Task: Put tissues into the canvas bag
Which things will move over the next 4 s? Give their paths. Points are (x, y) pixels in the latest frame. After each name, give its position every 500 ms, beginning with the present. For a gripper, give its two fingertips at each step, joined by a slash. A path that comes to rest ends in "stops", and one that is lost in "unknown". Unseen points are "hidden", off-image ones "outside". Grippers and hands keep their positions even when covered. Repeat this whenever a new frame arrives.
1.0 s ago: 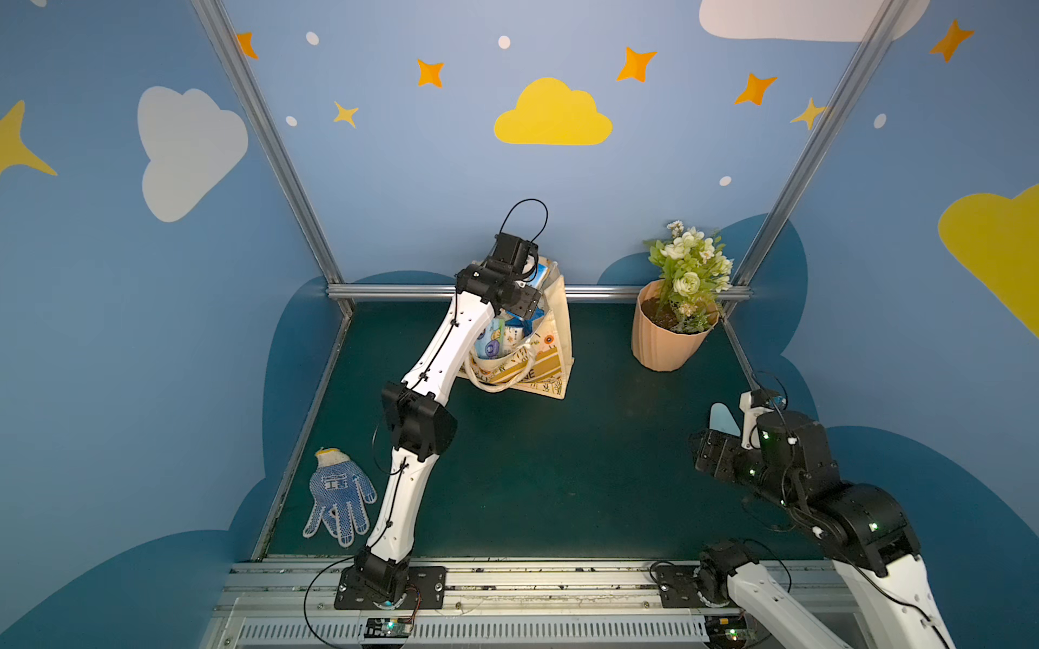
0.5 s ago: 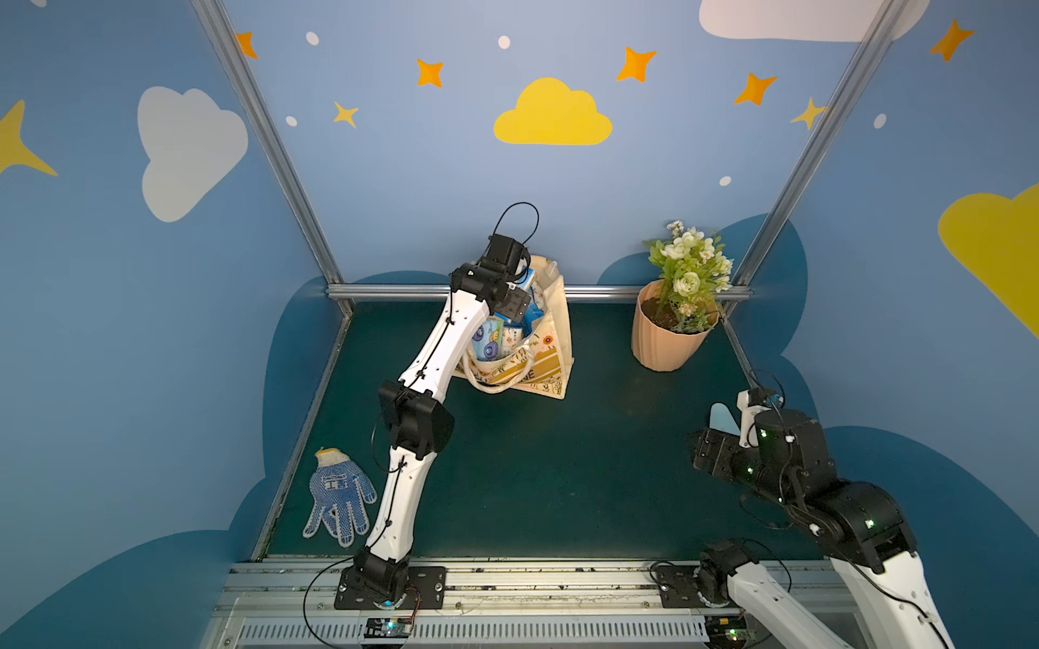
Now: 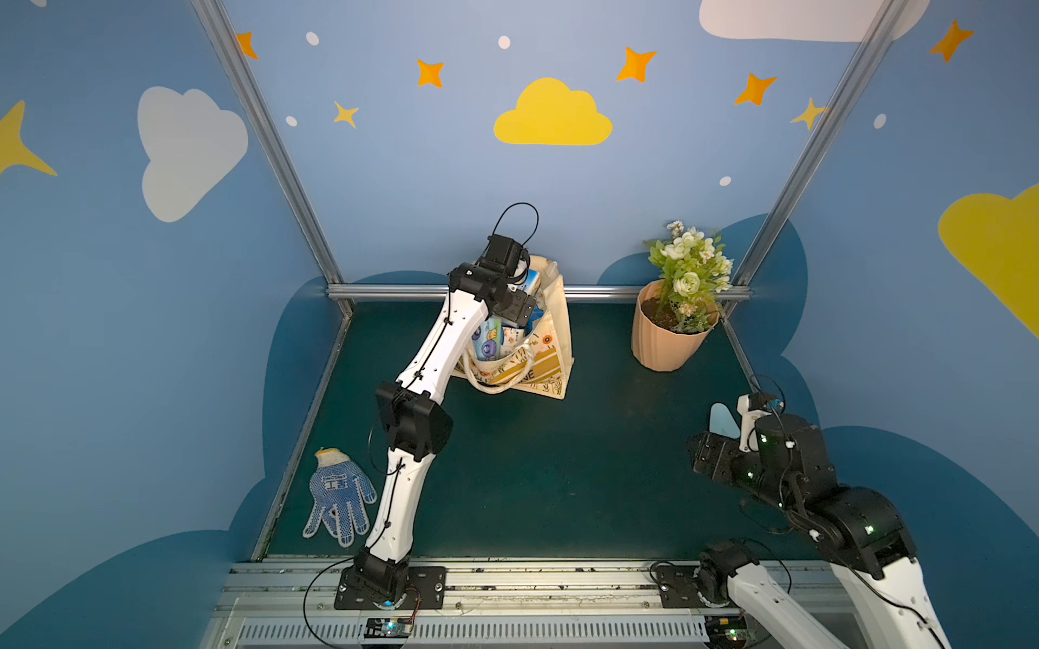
robot's left gripper: (488, 294)/(523, 310) (494, 285)/(531, 302) (490, 262)/(534, 280) (424, 332)/(471, 348) (381, 386)/(425, 382) (394, 399)/(433, 391) (388, 404)/(426, 396) (388, 406)/(425, 397) (392, 395)/(429, 388)
robot's right gripper: (688, 439)/(730, 451) (688, 440)/(730, 451) (680, 433)/(725, 445) (661, 391)/(705, 397) (654, 379)/(698, 379) (687, 398)/(731, 407) (693, 400)/(734, 413) (665, 398)/(703, 403) (658, 393)/(695, 395)

